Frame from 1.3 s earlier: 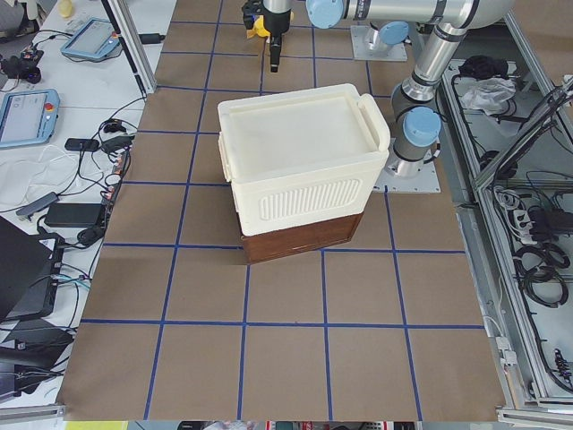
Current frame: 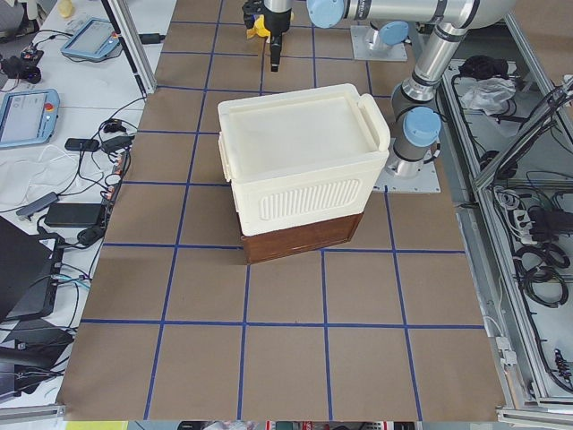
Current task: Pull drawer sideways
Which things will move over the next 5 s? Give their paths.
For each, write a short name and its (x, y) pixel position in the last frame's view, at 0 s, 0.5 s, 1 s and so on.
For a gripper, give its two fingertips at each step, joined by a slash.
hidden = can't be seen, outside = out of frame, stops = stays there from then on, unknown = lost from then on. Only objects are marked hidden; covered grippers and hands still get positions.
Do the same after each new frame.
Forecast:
black two-finger gripper: (274, 72)/(274, 68) (274, 72)/(274, 68) (274, 79)/(276, 75) (275, 90)/(280, 86) (275, 102)/(283, 97) (275, 114)/(284, 111) (276, 127)/(286, 124) (276, 136)/(286, 134) (278, 138)/(286, 136) stops

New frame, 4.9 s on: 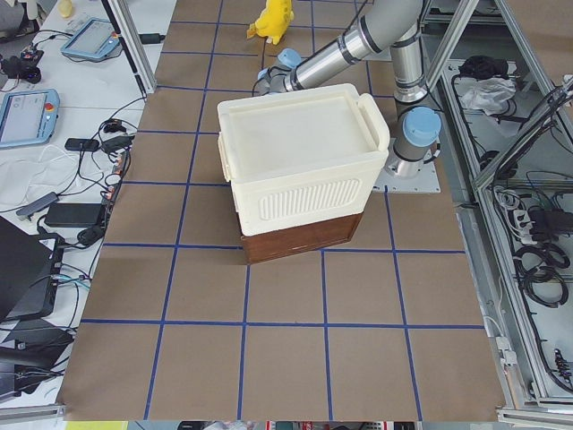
black two-finger gripper: (280, 141)/(285, 140) (280, 137)/(284, 136) (279, 133)/(283, 132) (278, 129)/(283, 128) (278, 125)/(282, 124) (278, 120)/(282, 119) (275, 116)/(283, 114) (274, 110)/(284, 107) (277, 97)/(283, 92) (279, 84)/(282, 78) (280, 68)/(280, 63)

